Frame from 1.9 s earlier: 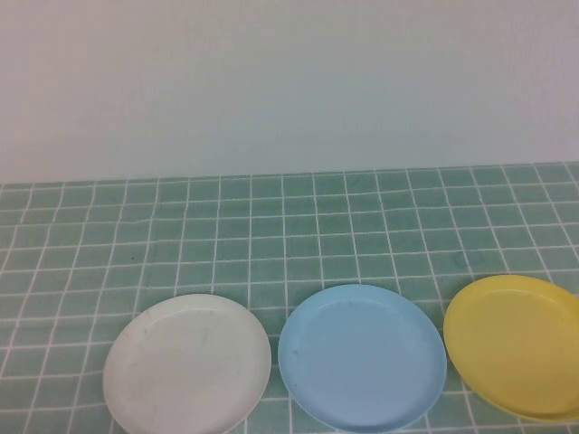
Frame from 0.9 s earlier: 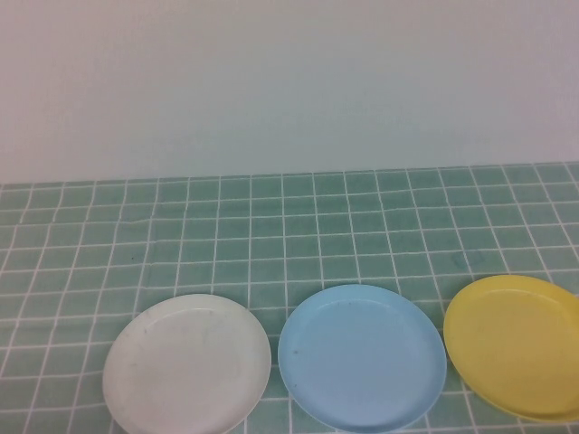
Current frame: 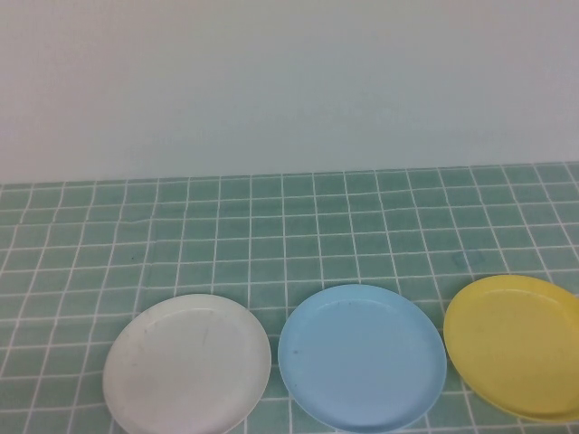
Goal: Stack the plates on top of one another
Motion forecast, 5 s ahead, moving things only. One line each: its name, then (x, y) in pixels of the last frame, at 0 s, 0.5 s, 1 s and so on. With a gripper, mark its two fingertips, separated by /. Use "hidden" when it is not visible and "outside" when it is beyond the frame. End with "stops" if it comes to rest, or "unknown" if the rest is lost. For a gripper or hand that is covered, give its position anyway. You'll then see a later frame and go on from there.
white plate: (187, 367) (187, 367) (187, 367) (187, 367) (187, 367) (187, 367) (187, 367) (190, 365) (194, 363) (214, 325) (287, 299)
robot's left gripper: outside outside outside (25, 325)/(25, 325) (111, 314)/(111, 314) (95, 354)/(111, 350) (95, 382)/(115, 377) (109, 374)/(116, 372) (116, 381)/(117, 381) (129, 327)/(129, 327) (227, 286)/(227, 286)

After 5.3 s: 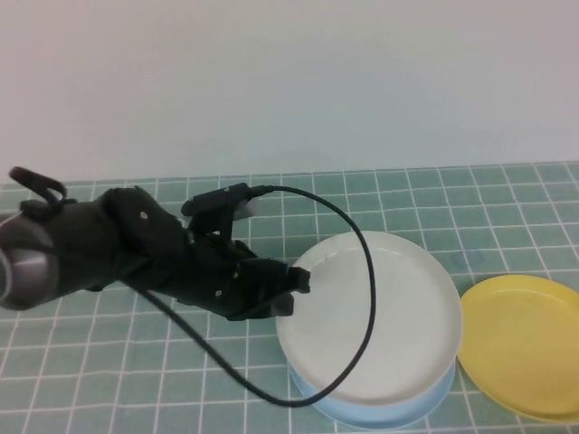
white plate: (369, 318) (371, 333) (372, 347) (373, 353) stops
robot's left gripper: (289, 302)/(289, 302) (287, 317)/(305, 315) (287, 298)/(306, 296) (288, 281)/(288, 281) (333, 267)/(333, 267) (260, 191)/(260, 191) (173, 78)/(173, 78) outside outside outside outside

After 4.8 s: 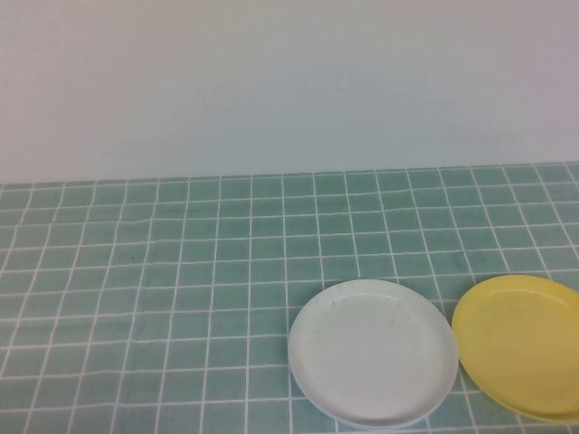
yellow plate: (537, 348) (537, 348) (537, 348) (537, 348) (537, 348) (537, 348) (537, 348) (539, 350) (542, 354) (539, 339) (519, 282)

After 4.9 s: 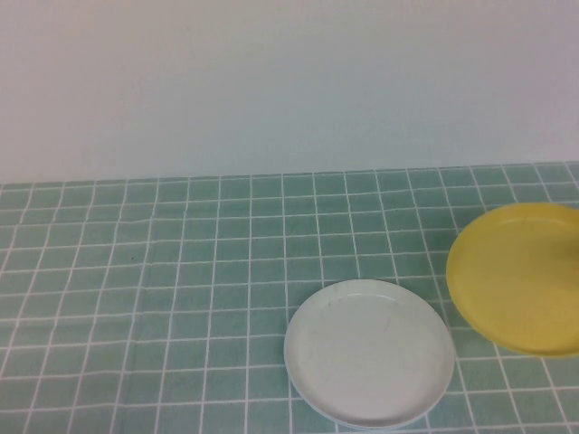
yellow plate: (540, 278) (435, 297) (379, 344) (368, 351) stops
robot's right gripper: outside (518, 267)/(520, 267) (449, 315)/(450, 315) (438, 316)/(450, 315) (446, 313)/(448, 312) (491, 213)/(492, 213) (541, 180)/(541, 180) outside outside outside outside

